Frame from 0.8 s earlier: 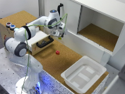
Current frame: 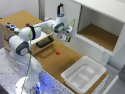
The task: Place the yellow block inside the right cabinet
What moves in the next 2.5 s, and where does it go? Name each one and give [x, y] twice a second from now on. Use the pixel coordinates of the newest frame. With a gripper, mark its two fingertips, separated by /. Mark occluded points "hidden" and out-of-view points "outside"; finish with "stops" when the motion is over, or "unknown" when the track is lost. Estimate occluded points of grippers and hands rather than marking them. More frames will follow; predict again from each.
yellow block: [68, 39] [76, 40] [82, 38] [87, 37] [88, 36] [88, 36]
gripper: [69, 38]/[67, 38] [78, 40]/[76, 39] [84, 38]/[82, 37] [89, 35]/[86, 34] [90, 35]/[87, 35] [91, 35]/[85, 33]

